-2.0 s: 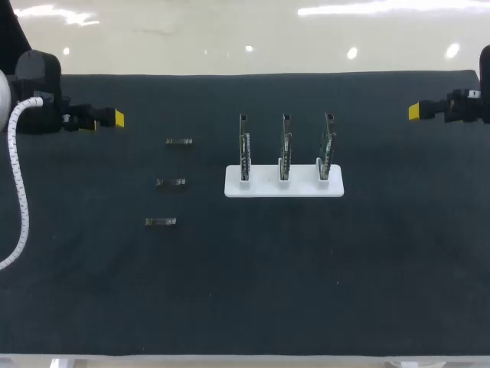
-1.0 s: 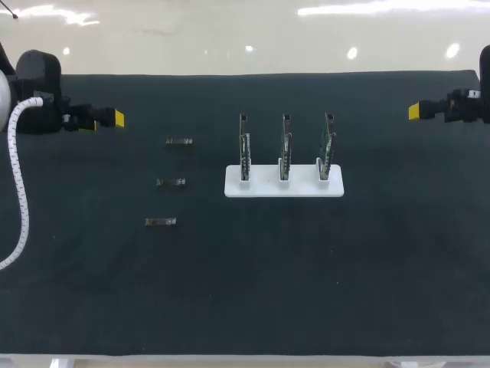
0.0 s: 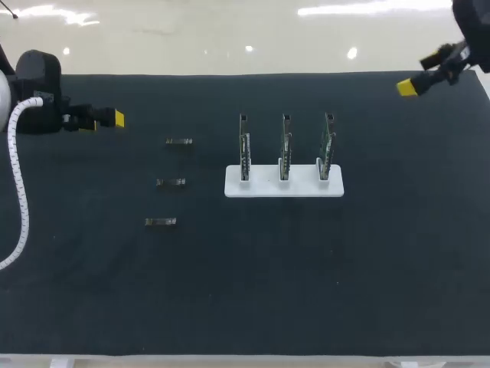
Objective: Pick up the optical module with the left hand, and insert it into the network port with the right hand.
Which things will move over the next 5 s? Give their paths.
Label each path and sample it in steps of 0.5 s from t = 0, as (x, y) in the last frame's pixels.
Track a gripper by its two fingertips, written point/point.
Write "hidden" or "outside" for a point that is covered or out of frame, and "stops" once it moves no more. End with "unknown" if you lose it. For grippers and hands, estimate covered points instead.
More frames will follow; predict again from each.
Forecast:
robot's left gripper: (90, 127)/(125, 122) (90, 127)/(125, 122) (90, 127)/(125, 122) (90, 127)/(125, 122) (90, 127)/(125, 122) (91, 129)/(127, 127) (77, 150)/(104, 171) (84, 143)/(100, 183) (94, 138)/(92, 185) (108, 154)/(101, 198) (136, 171)/(126, 211)
robot's right gripper: (401, 90)/(421, 67) (384, 93)/(401, 70) (382, 95)/(396, 67) (351, 87)/(353, 55) (322, 89)/(326, 58) stops

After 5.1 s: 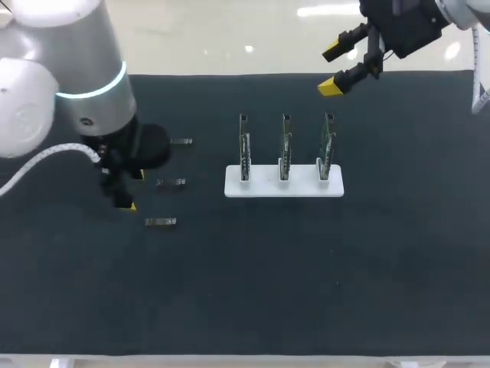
small metal optical module: (161, 222) (161, 222) (161, 222) (161, 222) (161, 222) (161, 222) (156, 206) (151, 162) (149, 122) (148, 111) (166, 95)
robot's left gripper: (138, 174)/(129, 213) (141, 173)/(130, 211) (140, 182)/(131, 219) (148, 194)/(142, 231) (150, 199)/(144, 237) (152, 205)/(148, 236) (147, 202)/(145, 217) (142, 159)/(139, 175) (143, 115)/(140, 130) (141, 117)/(138, 132) (167, 93)/(165, 108)

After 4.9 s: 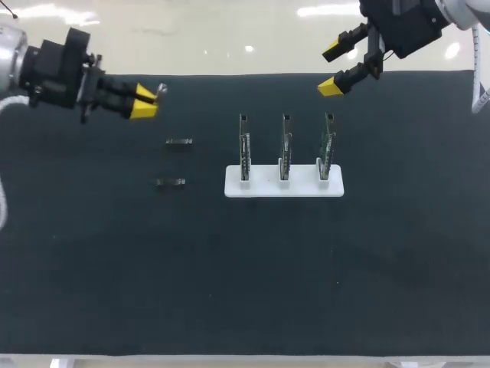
small metal optical module: (158, 97) (196, 87) (220, 80) (237, 83) (247, 80) stops
robot's left gripper: (156, 99)/(154, 115) (197, 91)/(196, 106) (223, 81)/(222, 97) (240, 83)/(239, 99) (249, 80)/(248, 95) stops
robot's right gripper: (323, 91)/(327, 59) (323, 91)/(327, 59) (323, 91)/(327, 59) (323, 91)/(327, 59) (323, 91)/(327, 59) (321, 90)/(325, 59) (279, 76)/(289, 45) (253, 74)/(264, 44) (241, 84)/(254, 53) (243, 83)/(251, 62) (243, 77)/(247, 66)

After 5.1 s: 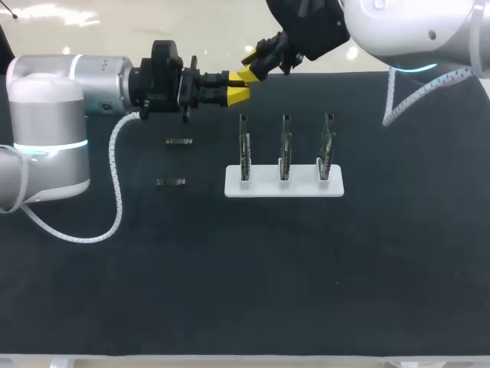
small metal optical module: (247, 80) (247, 81) (247, 82) (246, 82) (245, 81) (244, 81) (243, 83) (241, 89) (238, 98) (241, 101) (243, 103)
robot's left gripper: (249, 80)/(248, 95) (249, 79)/(248, 97) (249, 71)/(246, 107) (206, 68)/(200, 107) (179, 67)/(167, 101) (177, 63)/(162, 96) stops
robot's right gripper: (243, 77)/(247, 66) (243, 74)/(244, 69) (242, 75)/(244, 69) (243, 74)/(244, 69) (244, 74)/(245, 69) (239, 73)/(240, 68) (239, 73)/(241, 68) (236, 83)/(237, 77) (234, 92)/(235, 87) (238, 95)/(239, 90) (240, 97)/(240, 91)

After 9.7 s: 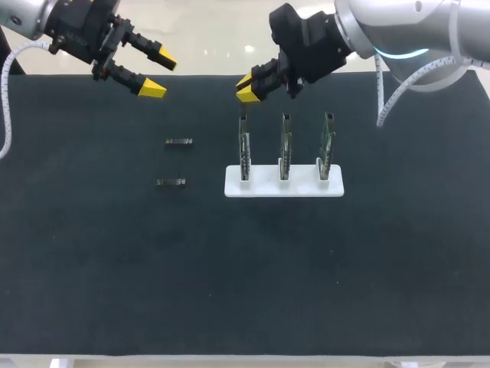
small metal optical module: (243, 103) (243, 103) (243, 104) (244, 104) (244, 104) (243, 105) (244, 107) (245, 111) (244, 121) stops
robot's right gripper: (240, 97)/(240, 91) (239, 98)/(239, 93) (241, 99)/(241, 93) (242, 99)/(242, 93) (242, 99)/(242, 93) (241, 99)/(241, 94) (243, 100)/(243, 94) (242, 101)/(242, 96) (239, 107)/(240, 85) (240, 102)/(240, 102) (239, 105)/(239, 105)

